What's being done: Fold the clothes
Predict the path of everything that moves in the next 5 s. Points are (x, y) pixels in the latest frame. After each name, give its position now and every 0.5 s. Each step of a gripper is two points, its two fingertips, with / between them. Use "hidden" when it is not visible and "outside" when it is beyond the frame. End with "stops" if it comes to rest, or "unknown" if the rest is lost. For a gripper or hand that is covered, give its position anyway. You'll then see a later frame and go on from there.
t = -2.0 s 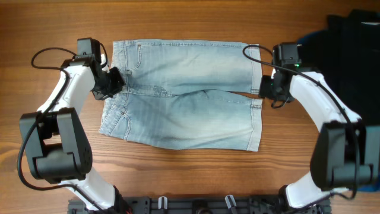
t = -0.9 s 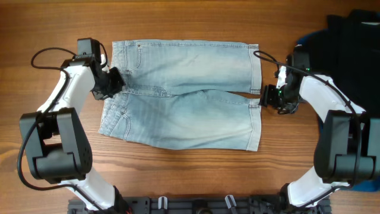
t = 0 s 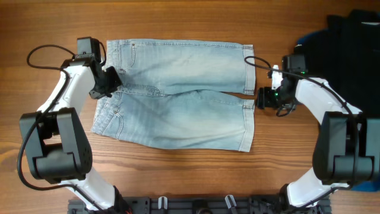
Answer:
robot's left gripper: (113, 88)/(113, 88) (113, 88)/(113, 88) (113, 88)/(114, 88) (113, 88)/(114, 88) (110, 88)/(110, 88) (102, 86)/(113, 82) (106, 77)/(121, 71) (106, 76)/(120, 70) (106, 77)/(120, 71) (105, 77)/(119, 71) (104, 78)/(115, 73)
robot's right gripper: (257, 103)/(275, 105) (252, 106)/(272, 105) (250, 110)/(271, 109) (253, 110)/(274, 109) (253, 109)/(274, 109) (252, 108)/(274, 108) (257, 75)/(283, 77) (251, 81)/(276, 83) (250, 84)/(275, 86) (247, 83)/(272, 84) (247, 83)/(272, 84)

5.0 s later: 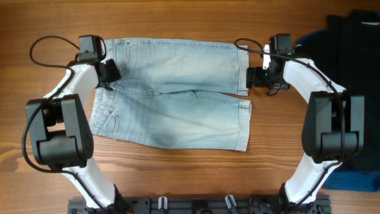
light blue denim shorts: (172, 94) (172, 94) (172, 94) (172, 94) (172, 94) (172, 94) (172, 94) (164, 93) (163, 93) (166, 92) (170, 90)
robot's left gripper: (104, 78)/(115, 73) (92, 89)/(107, 80) (97, 85)/(105, 76) (98, 88)/(107, 79) (102, 88)/(111, 80) (102, 88)/(109, 82) (105, 90)/(108, 86) (96, 87)/(96, 87) (91, 75)/(96, 70) (83, 82)/(91, 75) (82, 85)/(92, 77)
robot's right gripper: (247, 83)/(272, 84) (247, 83)/(272, 84) (247, 82)/(272, 83) (247, 82)/(272, 83) (247, 82)/(272, 83) (247, 82)/(272, 83) (247, 82)/(272, 83) (247, 82)/(272, 83) (239, 83)/(239, 83) (230, 101)/(230, 101) (248, 96)/(248, 96)

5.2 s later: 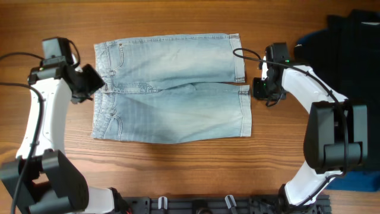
light blue denim shorts: (172, 89) (172, 89) (172, 89) (172, 89) (172, 89) (172, 89) (173, 89) (174, 94) (175, 99) (173, 89) (169, 83)
robot's left gripper: (90, 90)/(101, 82) (99, 107)/(120, 92) (93, 104)/(116, 88) (94, 116)/(114, 100) (89, 148)/(98, 122) (93, 144)/(97, 125) (101, 136)/(104, 130) (104, 132)/(104, 132) (106, 140)/(106, 139) (96, 102)/(96, 101) (91, 84)/(91, 84)
robot's right gripper: (257, 96)/(262, 96) (240, 133)/(252, 135) (240, 136)/(253, 141) (244, 134)/(245, 134) (244, 134)/(245, 134) (243, 132)/(245, 133) (243, 132)/(245, 133) (248, 130)/(249, 130) (263, 114)/(263, 114) (249, 61)/(250, 61) (238, 50)/(238, 50)

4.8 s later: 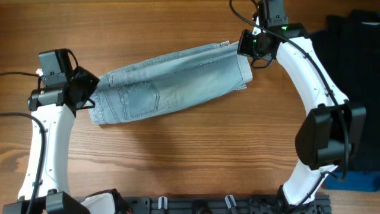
light blue denim shorts: (170, 83) (168, 83) (168, 81) (167, 80) (167, 80) (167, 80) (167, 80) (166, 77) (165, 74) stops
robot's left gripper: (89, 84)/(89, 84) (90, 82)/(95, 75) (92, 70)/(92, 70) (115, 74)/(115, 74) (97, 52)/(104, 46) (81, 85)/(93, 75) (90, 78)/(95, 74) (92, 61)/(92, 61) (100, 56)/(114, 48) (104, 65)/(119, 57) (103, 66)/(119, 57)
robot's right gripper: (243, 49)/(243, 49) (225, 43)/(233, 44) (230, 34)/(234, 34) (230, 85)/(230, 85) (232, 86)/(241, 85) (246, 76)/(257, 76) (246, 75)/(257, 76) (246, 73)/(256, 74) (208, 57)/(218, 51) (202, 51)/(205, 36) (208, 53)/(208, 52)

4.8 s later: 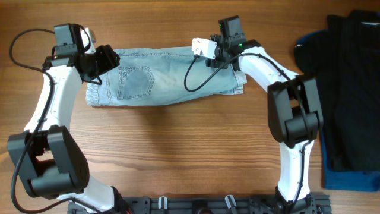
light blue denim shorts: (165, 74) (168, 73) (170, 71) (172, 70) (174, 69) (180, 66) stops
robot's left gripper: (103, 66)/(119, 57) (103, 66)/(119, 58) (106, 60)/(113, 56) (111, 56)/(111, 56) (117, 61)/(117, 61) (101, 51)/(101, 51) (103, 75)/(125, 59) (103, 75)/(125, 59) (103, 75)/(125, 59) (102, 69)/(124, 53) (130, 78)/(140, 73)
robot's right gripper: (206, 59)/(208, 45) (216, 43)/(216, 42) (218, 27)/(229, 20) (219, 46)/(222, 45) (228, 48)/(232, 47) (240, 36)/(248, 34) (205, 60)/(211, 57) (211, 56)/(221, 52) (211, 67)/(211, 67) (202, 76)/(202, 76) (206, 73)/(206, 73)

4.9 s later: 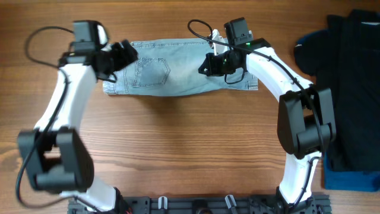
light blue denim shorts: (180, 66) (182, 66) (185, 66) (188, 66) (188, 66) (188, 66) (188, 66) (188, 66) (203, 67) (198, 68) (184, 70)
robot's left gripper: (117, 66)/(137, 54) (130, 80)/(133, 78) (119, 61)/(120, 61) (97, 68)/(111, 61) (98, 70)/(112, 62) (100, 73)/(114, 65) (99, 73)/(115, 65) (100, 72)/(114, 65) (103, 69)/(114, 63) (107, 64)/(115, 59) (102, 68)/(111, 62)
robot's right gripper: (200, 71)/(200, 71) (221, 81)/(222, 81) (241, 76)/(244, 77) (266, 58)/(279, 59) (257, 62)/(274, 62) (250, 69)/(264, 68) (250, 71)/(267, 71) (256, 74)/(257, 74) (287, 62)/(288, 62) (228, 55)/(229, 55) (191, 63)/(191, 63)

